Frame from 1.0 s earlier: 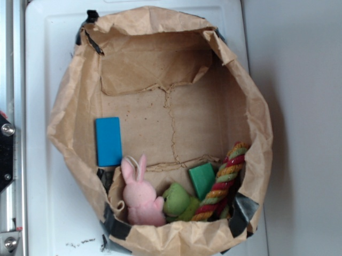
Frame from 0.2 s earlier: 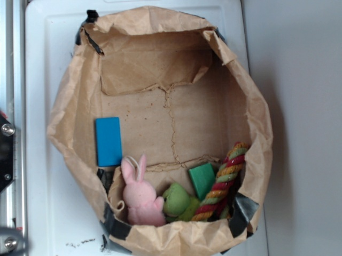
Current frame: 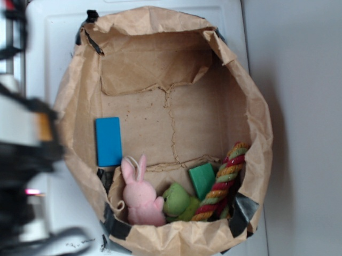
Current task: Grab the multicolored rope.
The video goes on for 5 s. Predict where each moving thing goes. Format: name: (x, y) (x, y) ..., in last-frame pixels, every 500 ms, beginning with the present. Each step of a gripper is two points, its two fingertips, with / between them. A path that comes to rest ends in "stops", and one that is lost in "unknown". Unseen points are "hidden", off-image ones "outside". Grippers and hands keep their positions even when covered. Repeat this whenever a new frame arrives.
black robot gripper: (13, 152)/(32, 179) (94, 139)/(117, 163) (147, 123)/(171, 147) (151, 125)/(175, 148) (156, 127)/(180, 149) (163, 133)/(187, 154) (163, 160)/(187, 179) (199, 168)/(226, 187) (205, 169)/(233, 188) (211, 170)/(240, 189) (215, 172)/(241, 191)

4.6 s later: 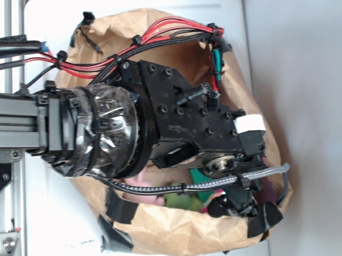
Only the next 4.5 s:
multicolored twisted rope: (224, 187) (223, 188) (223, 189) (223, 191) (222, 193) (220, 196) (215, 197) (209, 193) (197, 173) (144, 142)
black robot gripper: (213, 171)/(242, 189) (215, 173)/(241, 191) (218, 175)/(240, 192) (221, 178)/(238, 194) (223, 181)/(237, 196) (223, 184)/(236, 198) (222, 183)/(235, 198) (219, 174)/(233, 190) (213, 134)/(229, 151) (165, 105)/(180, 122)

